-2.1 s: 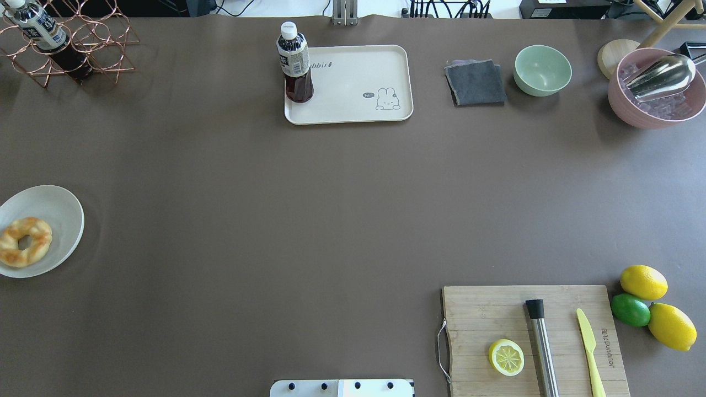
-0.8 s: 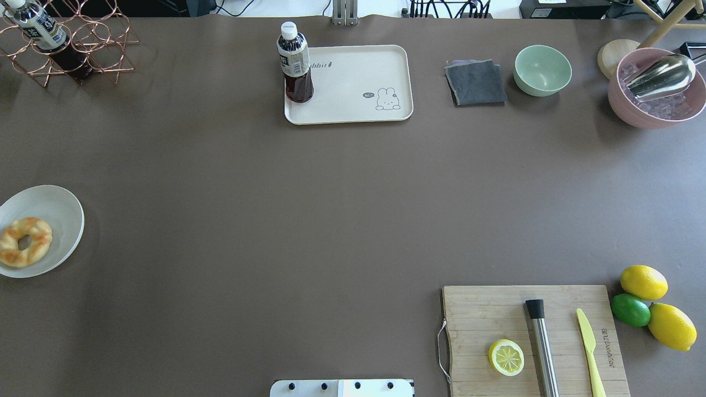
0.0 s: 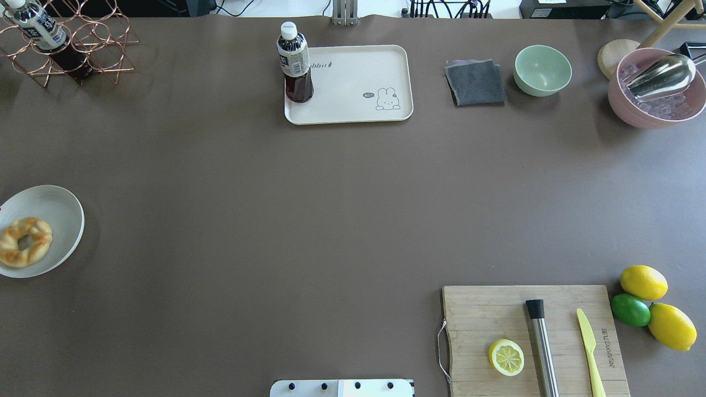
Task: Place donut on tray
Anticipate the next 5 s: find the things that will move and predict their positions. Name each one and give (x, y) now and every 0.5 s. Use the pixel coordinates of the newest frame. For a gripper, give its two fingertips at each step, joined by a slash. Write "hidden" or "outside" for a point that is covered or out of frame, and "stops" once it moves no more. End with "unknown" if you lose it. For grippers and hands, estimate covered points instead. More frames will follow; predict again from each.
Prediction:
white round plate: (35, 232) (35, 232) (35, 232) (35, 232) (40, 226) (54, 210) (75, 185) (133, 172) (192, 161) (263, 178) (324, 199)
golden twisted donut: (24, 241) (24, 241) (24, 241) (24, 241) (40, 233) (73, 211) (96, 185) (154, 169) (213, 157) (281, 171) (337, 188)
robot's left gripper: outside outside/(8, 209) outside/(15, 210) (0, 208)/(18, 212) (9, 211)/(15, 213) (18, 208)/(19, 208) (21, 175)/(23, 176) (45, 146)/(46, 146) (142, 167)/(143, 167) (210, 188)/(212, 187) (272, 211)/(274, 211)
robot's right gripper: outside outside outside outside outside outside outside outside outside (648, 93)/(685, 99) (545, 88)/(584, 96)

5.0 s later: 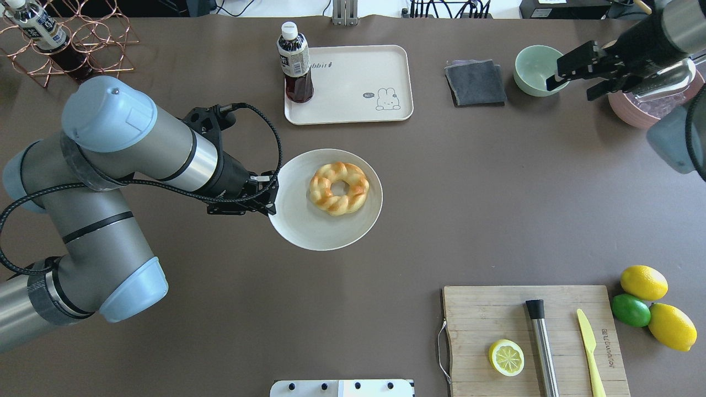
white round plate: (325, 200) (349, 186) (360, 175) (363, 178) (365, 181) (366, 181) (365, 184) (363, 184) (364, 167) (367, 167) (368, 172)
golden twisted donut: (339, 189) (362, 174) (371, 164) (373, 166) (375, 170) (376, 170) (375, 171) (372, 170) (356, 150) (361, 149) (361, 155)
robot's left gripper: (273, 211)/(275, 211) (296, 200)/(298, 199) (307, 190)/(309, 190) (311, 195)/(312, 195) (313, 197)/(314, 197) (314, 199)/(316, 198) (314, 200)/(315, 199) (314, 200)/(319, 198) (296, 206)/(331, 190) (289, 199)/(332, 179) (265, 168)/(308, 145)
robot's right gripper: (542, 88)/(580, 97) (451, 115)/(489, 131) (414, 148)/(452, 168) (405, 163)/(444, 183) (400, 170)/(435, 188) (404, 178)/(425, 188) (411, 185)/(415, 187) (410, 185)/(412, 186) (413, 179)/(415, 180) (417, 180)/(418, 181) (416, 186)/(417, 187)

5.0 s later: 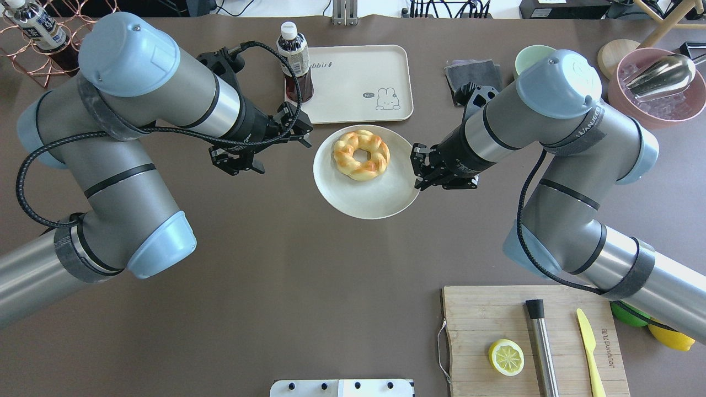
white round plate: (368, 172) (384, 132) (392, 96) (389, 67) (379, 69) (371, 70) (368, 72) (364, 75) stops
golden twisted donut: (361, 156) (376, 114) (386, 78) (386, 52) (377, 56) (370, 59) (366, 61) (363, 64) stops
robot's left gripper: (264, 168)/(307, 144) (235, 165)/(277, 140) (195, 155)/(237, 131) (109, 131)/(155, 118) outside/(42, 96) outside outside outside outside outside outside
robot's right gripper: (416, 186)/(418, 186) (430, 150)/(431, 151) (442, 119)/(443, 120) (431, 86)/(432, 87) (414, 73)/(415, 74) (408, 93)/(409, 94) (403, 99)/(404, 100) (395, 94)/(397, 95) (400, 91)/(401, 91) (391, 82)/(405, 91) (383, 68)/(418, 89)

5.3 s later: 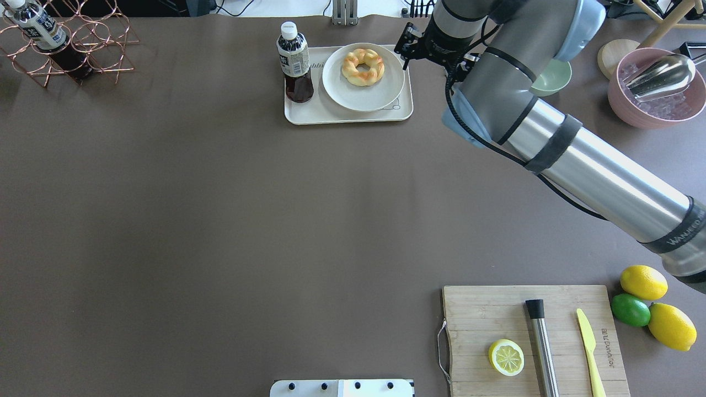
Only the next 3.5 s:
robot's right gripper: (407, 68)/(447, 86) (512, 90)/(558, 97) (652, 122)/(702, 113) outside outside outside stops

